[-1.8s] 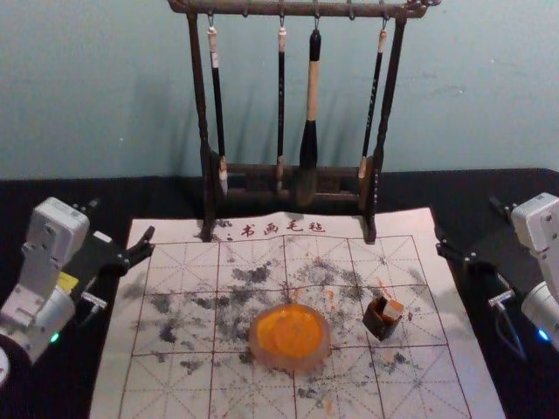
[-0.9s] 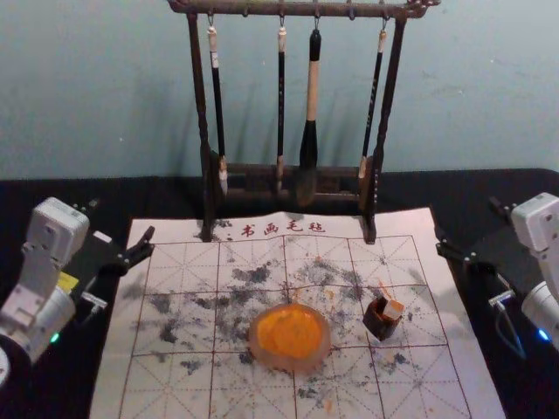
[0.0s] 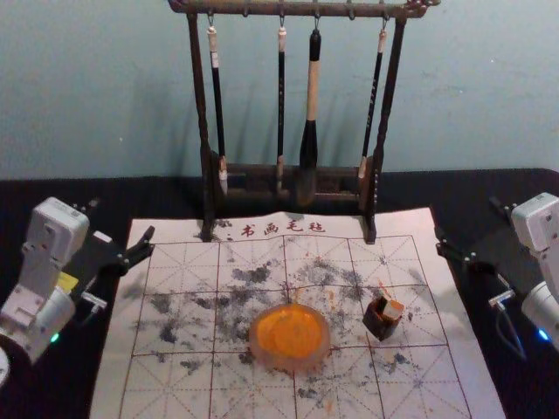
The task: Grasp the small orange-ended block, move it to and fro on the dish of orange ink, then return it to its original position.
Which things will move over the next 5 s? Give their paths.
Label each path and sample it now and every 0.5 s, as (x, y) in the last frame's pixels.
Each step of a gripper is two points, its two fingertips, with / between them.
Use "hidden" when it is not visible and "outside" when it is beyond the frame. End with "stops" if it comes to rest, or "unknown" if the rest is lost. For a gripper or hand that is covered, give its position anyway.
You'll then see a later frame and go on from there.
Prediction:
robot's right gripper: (440, 227)/(491, 200) (440, 222)/(491, 192) (427, 282)/(470, 239) (400, 327)/(433, 279) (385, 328)/(416, 281) (380, 321)/(412, 277) (381, 321)/(412, 278) (384, 315)/(407, 283) (393, 304)/(401, 294) stops

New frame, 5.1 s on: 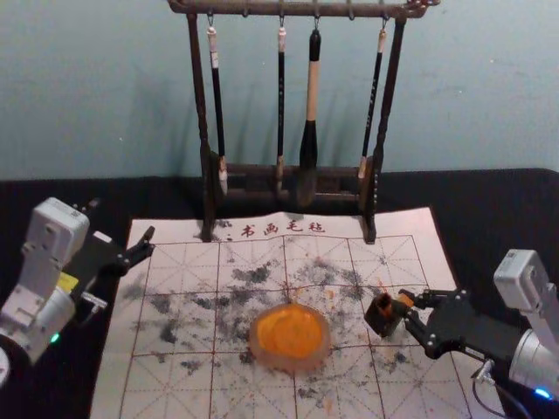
small orange-ended block: (396, 308) (399, 296) (371, 299) (342, 302) (317, 322) (297, 328) (286, 326) (288, 318) (303, 315) (305, 328) (295, 336)
robot's right gripper: (396, 300)/(401, 294) (402, 284)/(407, 278) (387, 256)/(392, 249) (338, 290)/(342, 282) (314, 317)/(317, 309) (293, 321)/(296, 313) (282, 321)/(284, 313) (286, 310)/(288, 303) (301, 307)/(303, 300) (302, 322)/(305, 314) (292, 334)/(294, 325)

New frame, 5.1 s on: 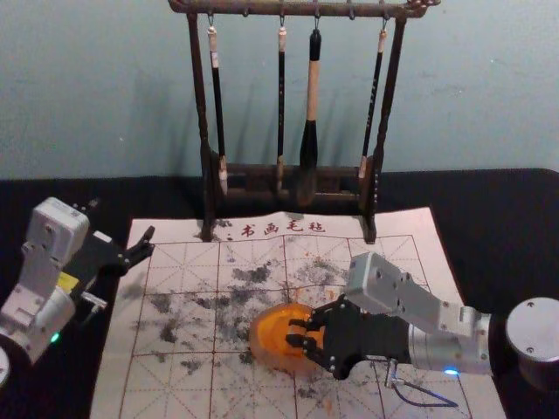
small orange-ended block: (293, 338) (289, 328) (299, 319) (309, 321) (305, 332) (298, 334) (298, 325) (309, 319) (316, 324) (311, 334) (303, 333)
robot's right gripper: (288, 335)/(290, 327) (285, 323)/(287, 316) (298, 310)/(300, 302) (309, 316)/(311, 308) (306, 328)/(308, 320) (295, 333)/(296, 325) (297, 318)/(299, 310) (309, 311)/(311, 303) (321, 323)/(322, 314) (309, 332)/(311, 324) (304, 329)/(305, 321)

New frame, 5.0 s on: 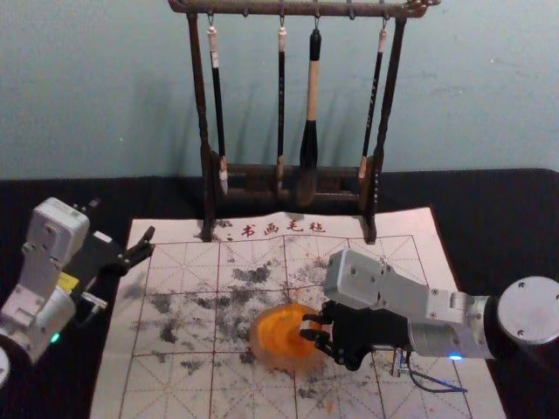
small orange-ended block: (303, 333) (308, 325) (333, 300) (375, 270) (399, 272) (401, 290) (401, 301) (399, 303) (399, 304) (398, 306) (396, 310)
robot's right gripper: (304, 329)/(305, 321) (311, 320)/(312, 312) (333, 297)/(336, 289) (381, 261)/(385, 254) (403, 270)/(407, 263) (408, 287)/(412, 281) (404, 297)/(408, 291) (402, 296)/(406, 290) (403, 294)/(407, 287) (401, 299)/(405, 292) (395, 311)/(399, 305)

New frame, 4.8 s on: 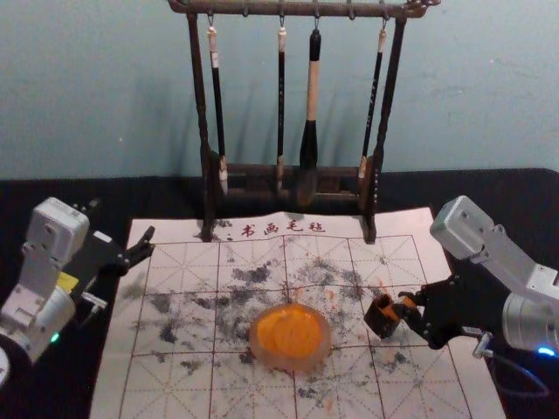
robot's right gripper: (397, 305)/(401, 299) (393, 312)/(397, 305) (389, 311)/(392, 305) (387, 312)/(390, 305) (387, 312)/(390, 305) (387, 312)/(391, 305) (380, 320)/(393, 297) (374, 331)/(399, 287) (373, 327)/(401, 279) (382, 262)/(422, 222) (422, 249)/(471, 219)

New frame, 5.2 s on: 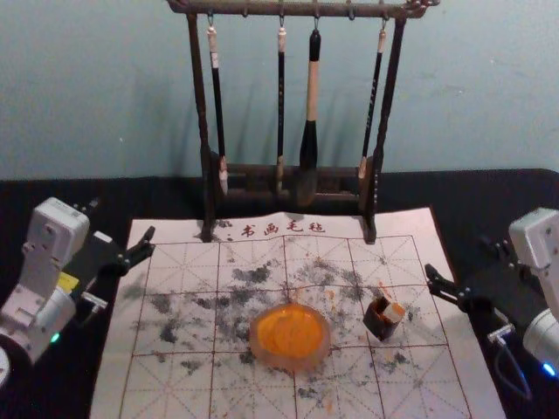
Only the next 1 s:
robot's right gripper: (431, 267)/(481, 240) (438, 273)/(489, 248) (438, 272)/(488, 247)

